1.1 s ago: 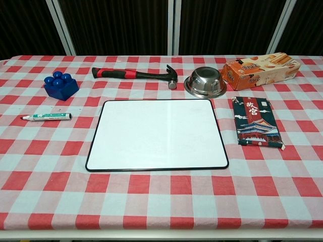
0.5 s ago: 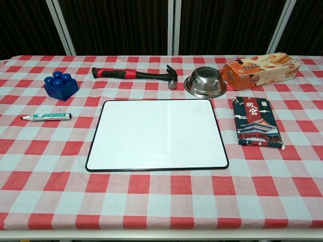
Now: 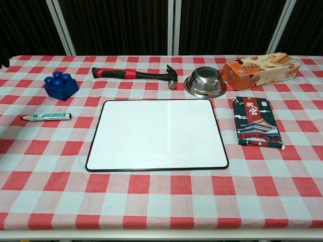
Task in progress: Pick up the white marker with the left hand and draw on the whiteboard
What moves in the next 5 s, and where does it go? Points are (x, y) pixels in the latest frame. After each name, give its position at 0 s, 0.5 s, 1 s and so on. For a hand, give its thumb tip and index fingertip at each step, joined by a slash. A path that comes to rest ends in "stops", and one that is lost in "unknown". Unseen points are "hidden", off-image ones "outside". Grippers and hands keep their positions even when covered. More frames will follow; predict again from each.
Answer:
white marker with green label: (47, 117) (47, 117) (47, 117) (47, 118) (53, 114) (78, 100) (131, 93) (150, 98) (146, 103) (141, 106) (148, 108)
five-fingered robot hand: (0, 88)/(1, 68) (40, 115)/(41, 98) (53, 122)/(52, 111) (54, 122)/(52, 114) (62, 116)/(57, 109) (87, 100)/(80, 94) (137, 92)/(132, 88) (157, 96)/(151, 93) (153, 100)/(148, 97) (149, 103)/(143, 99) (156, 104)/(149, 101)

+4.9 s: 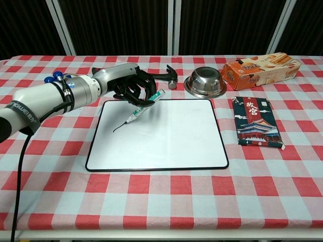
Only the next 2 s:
white marker with green label: (145, 106) (157, 114) (158, 99) (101, 97) (62, 100)
five-fingered robot hand: (153, 103)/(147, 100) (166, 110)/(159, 107) (166, 96)/(160, 93) (108, 95)/(103, 91) (64, 97)/(63, 93)

